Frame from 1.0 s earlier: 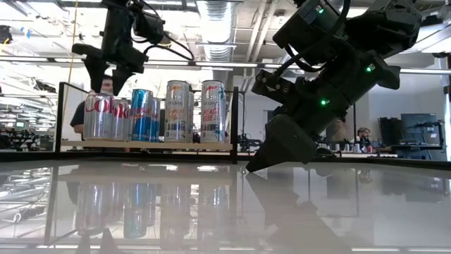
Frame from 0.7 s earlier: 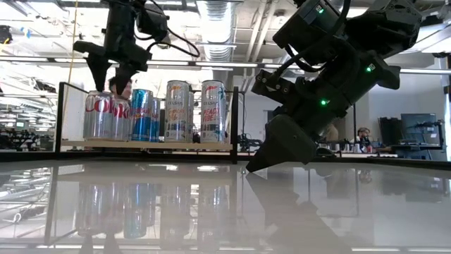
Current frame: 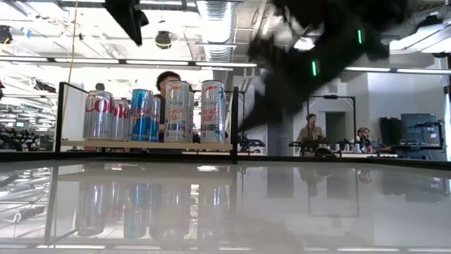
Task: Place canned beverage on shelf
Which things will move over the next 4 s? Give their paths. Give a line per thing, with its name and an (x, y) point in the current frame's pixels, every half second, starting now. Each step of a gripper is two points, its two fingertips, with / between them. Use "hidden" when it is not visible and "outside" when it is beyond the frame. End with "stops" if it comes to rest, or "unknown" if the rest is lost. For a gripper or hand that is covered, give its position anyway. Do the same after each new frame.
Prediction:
robot's left gripper: (141, 47)/(136, 42) outside (114, 21)/(114, 21) (107, 46)/(107, 46) (106, 56)/(106, 56) (104, 63)/(104, 63) stops
robot's right gripper: (235, 138)/(235, 138) (297, 11)/(297, 12) (331, 53)/(331, 54) (355, 62)/(355, 63) (366, 67)/(365, 67) (364, 71)/(363, 72) stops

